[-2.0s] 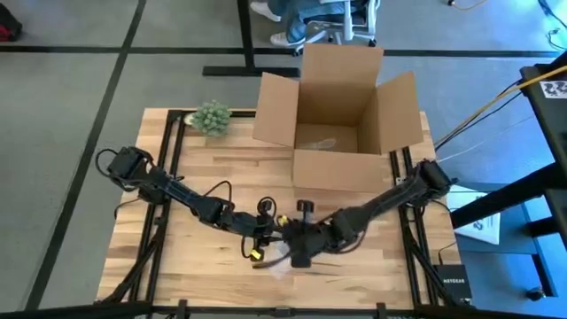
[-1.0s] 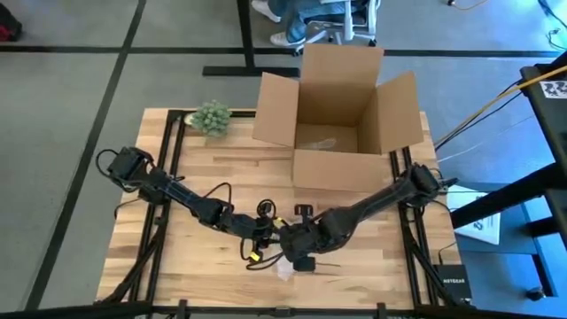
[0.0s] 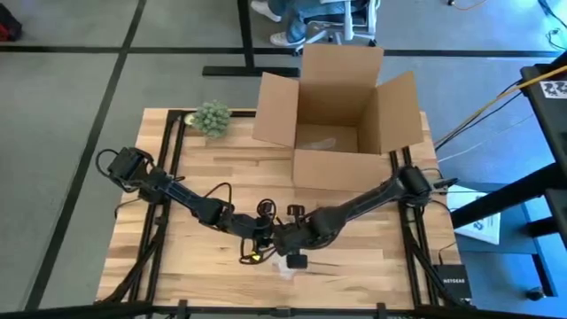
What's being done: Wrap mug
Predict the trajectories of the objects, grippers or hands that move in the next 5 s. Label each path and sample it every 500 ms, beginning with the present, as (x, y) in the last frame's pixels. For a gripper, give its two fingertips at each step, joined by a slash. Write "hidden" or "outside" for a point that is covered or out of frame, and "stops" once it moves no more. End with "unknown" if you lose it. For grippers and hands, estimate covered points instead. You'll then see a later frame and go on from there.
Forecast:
bubble-wrapped mug: (286, 250) (286, 250) (287, 250) (288, 249) (289, 248) (290, 247) (291, 247) (288, 247) (298, 134) (321, 108) (317, 130)
left gripper: (291, 235)/(290, 240) (291, 235)/(290, 240) (291, 235)/(290, 240) (291, 236)/(290, 241) (291, 236)/(290, 241) (291, 236)/(290, 241) (283, 234)/(284, 241) (260, 223)/(259, 230) (255, 210)/(254, 217) stops
right gripper: (274, 244)/(273, 237) (274, 242)/(273, 236) (274, 242)/(273, 233) (281, 243)/(280, 229) (288, 253)/(283, 235) (290, 255)/(285, 238) (293, 254)/(287, 241) (291, 251)/(286, 239) (303, 144)/(307, 134) (316, 111)/(321, 101) (316, 131)/(321, 121)

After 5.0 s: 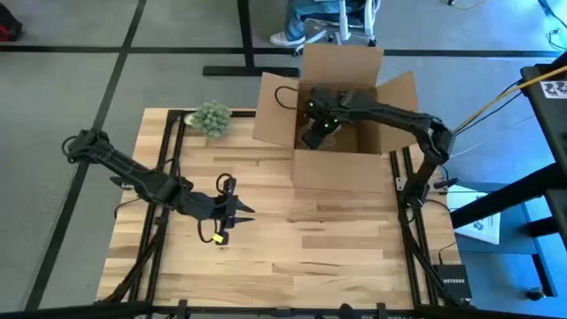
left gripper: (255, 212)/(255, 219) (249, 204)/(249, 210) (243, 196)/(242, 201) (240, 189)/(240, 193) (237, 183)/(237, 184) (235, 177)/(235, 178) (232, 175)/(232, 176) (226, 174)/(226, 176) (220, 177)/(220, 179) stops
right gripper: (316, 131)/(321, 121) (321, 128)/(327, 116) (326, 124)/(333, 111) (334, 168)/(338, 161) (342, 213)/(342, 211) (343, 201)/(343, 199) (345, 191)/(345, 189) stops

